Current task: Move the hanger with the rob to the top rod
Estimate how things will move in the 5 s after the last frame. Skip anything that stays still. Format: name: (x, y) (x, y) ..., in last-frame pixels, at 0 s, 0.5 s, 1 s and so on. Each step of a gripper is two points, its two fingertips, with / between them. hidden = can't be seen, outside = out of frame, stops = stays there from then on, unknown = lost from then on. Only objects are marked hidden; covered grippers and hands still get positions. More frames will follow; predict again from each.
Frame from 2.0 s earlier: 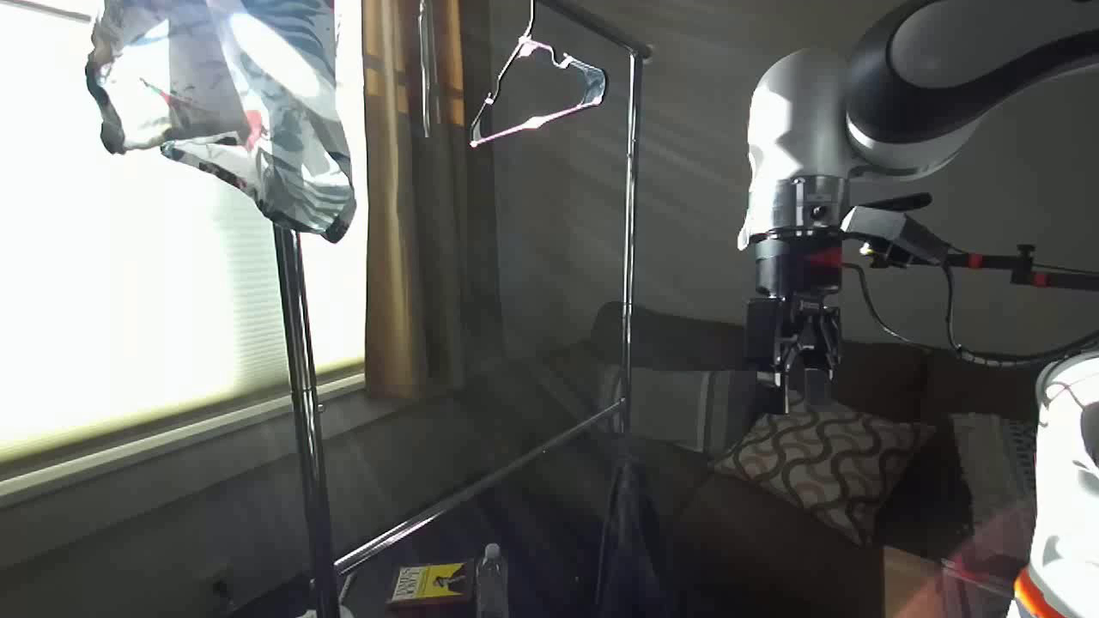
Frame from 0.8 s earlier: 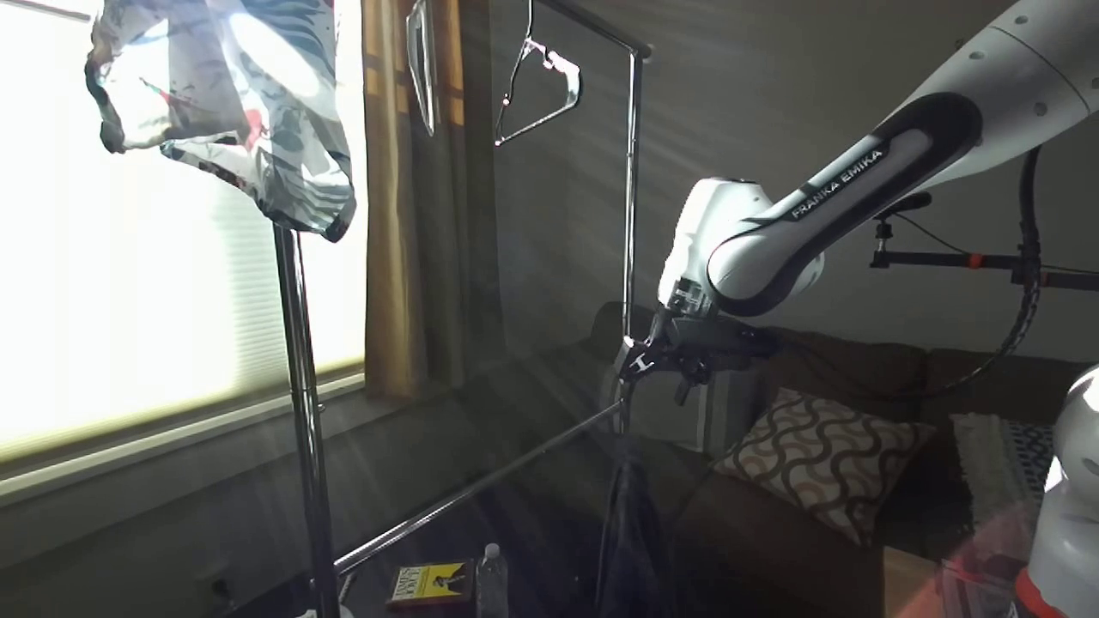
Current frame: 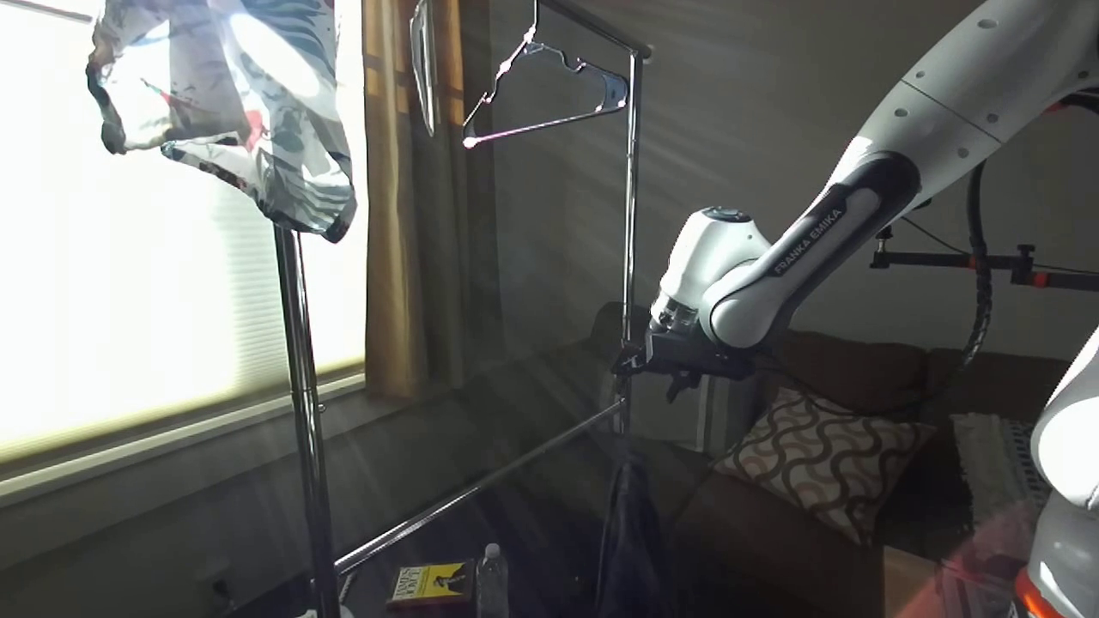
dark blue robe on hanger: (635, 558) (635, 558) (635, 558) (635, 558) (635, 558) (635, 558) (635, 558) (637, 557) (640, 553) (656, 550) (670, 543)
gripper: (668, 398)/(622, 391) (699, 429)/(652, 430) (697, 426)/(651, 428) (675, 466)/(633, 473) (659, 459)/(617, 467) (650, 472)/(611, 476) (637, 478)/(620, 479) (636, 478)/(633, 478) (638, 459)/(635, 459) (651, 445)/(648, 445) (670, 452)/(666, 452)

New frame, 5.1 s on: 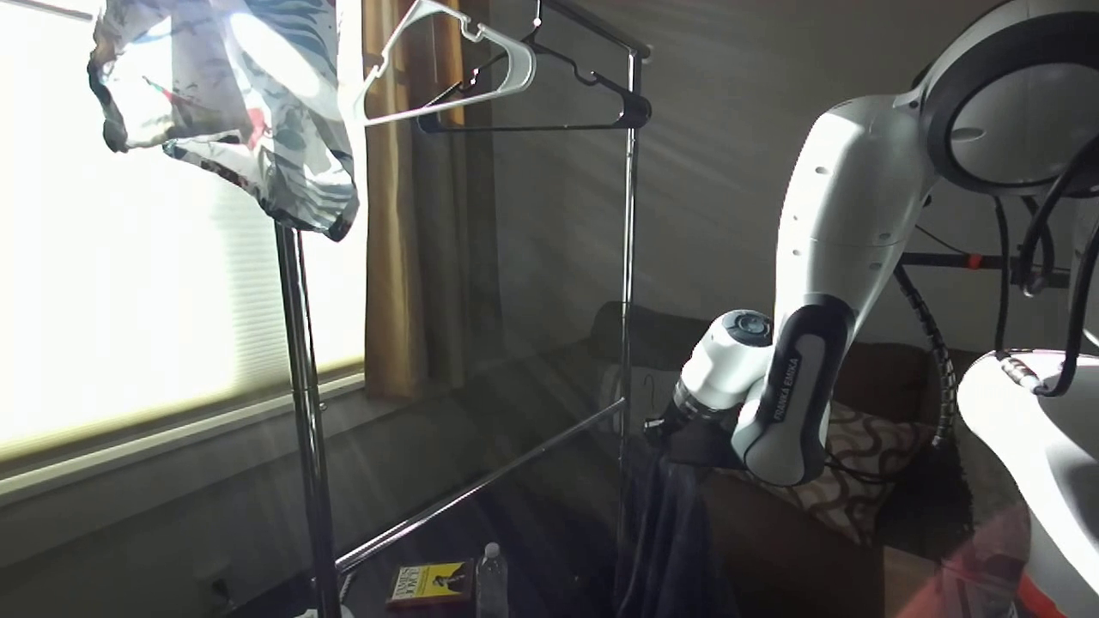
dark blue robe on hanger: (671, 542) (670, 533) (680, 512) (690, 491) (694, 471) (690, 465) (668, 463) (642, 455) (651, 444) (670, 434) (670, 427)
gripper: (666, 454)/(662, 454) (664, 452)/(661, 453) (674, 442)/(671, 442) (690, 381)/(687, 381) (684, 348)/(681, 350) (682, 334)/(679, 335) (646, 336)/(643, 337) (630, 315)/(627, 315) (651, 293)/(648, 293) (668, 253)/(665, 252) (676, 255)/(673, 254)

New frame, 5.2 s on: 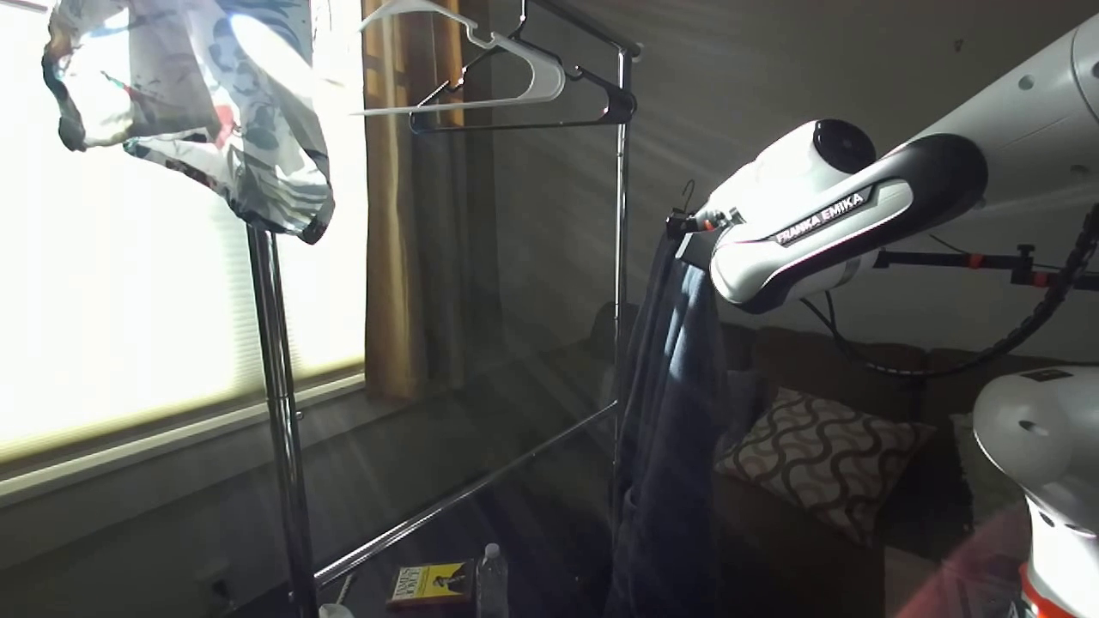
dark blue robe on hanger: (670, 424) (683, 389) (697, 347) (692, 351) (677, 359) (661, 365) (650, 369) (673, 357) (711, 359) (763, 363) (821, 369)
gripper: (679, 252)/(676, 250) (699, 176)/(696, 174) (711, 122)/(708, 121) (687, 131)/(684, 129) (654, 142)/(651, 141) (634, 140)/(632, 139) (640, 154)/(637, 153) (652, 147)/(650, 147) (696, 145)/(696, 145) (776, 148)/(776, 147) (792, 136)/(793, 134)

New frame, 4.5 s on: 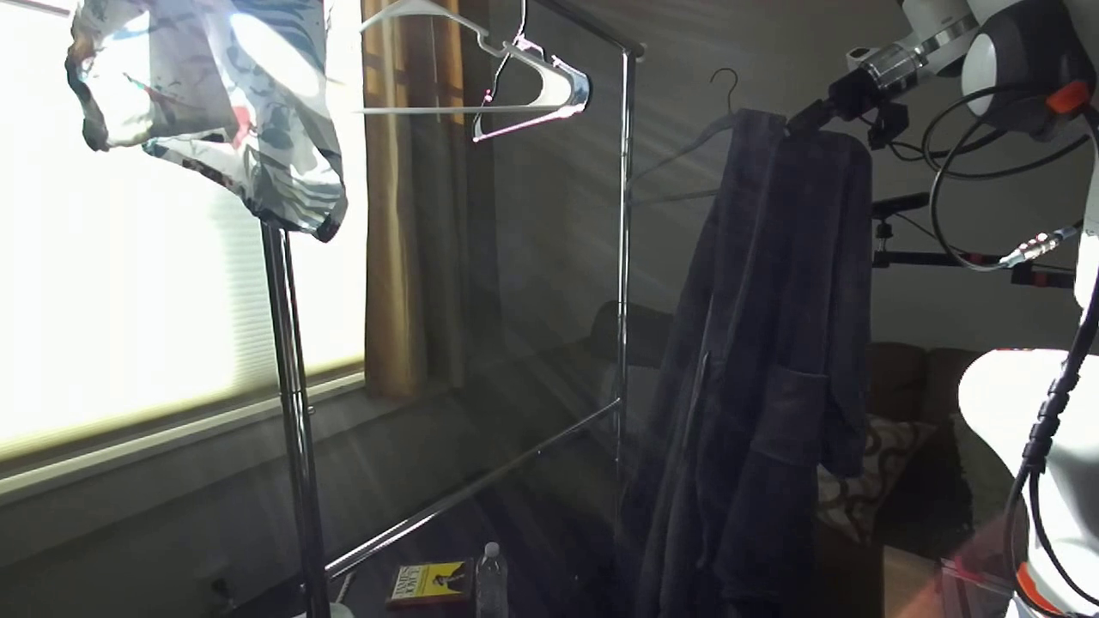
dark blue robe on hanger: (759, 362) (817, 369) (785, 357) (780, 346) (744, 322) (705, 299) (656, 305) (676, 318) (662, 313) (643, 317) (653, 329)
gripper: (770, 147)/(770, 147) (796, 136)/(797, 134) (786, 138)/(786, 137) (785, 128)/(787, 127) (776, 57)/(777, 56) (698, 44)/(698, 44) (666, 62)/(665, 62) (649, 80)/(648, 80) (635, 69)/(633, 69) (623, 78)/(621, 78) (638, 109)/(637, 109)

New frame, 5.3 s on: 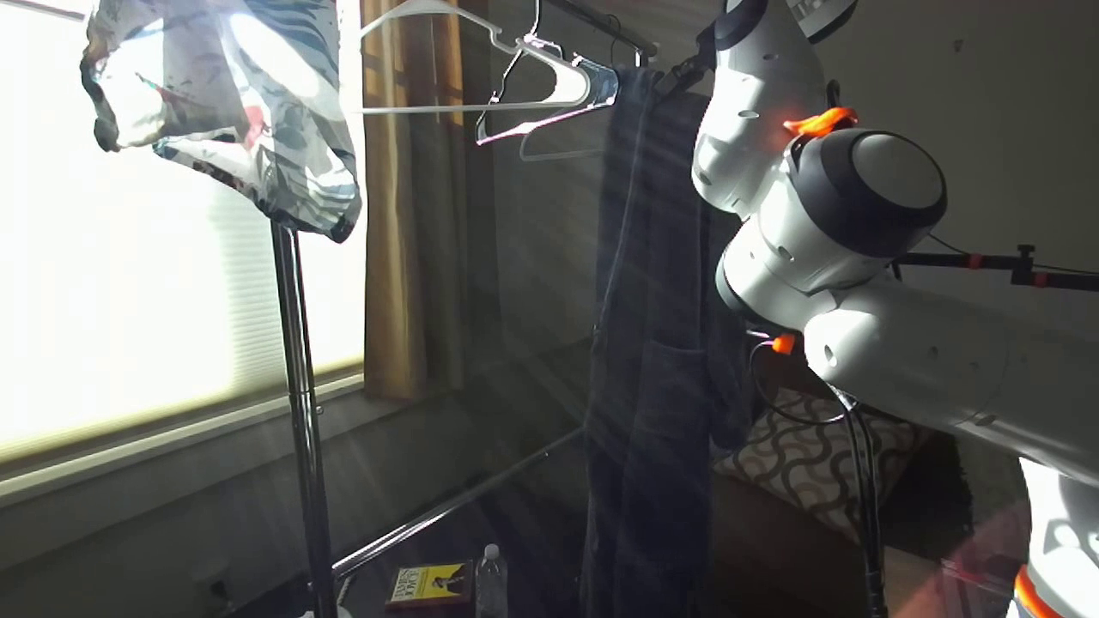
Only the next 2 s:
dark blue robe on hanger: (659, 331) (659, 343) (629, 343) stops
gripper: (648, 110)/(647, 110) (659, 108)/(653, 110) (673, 101)/(659, 106) (722, 98)/(707, 107) (748, 122)/(732, 133)

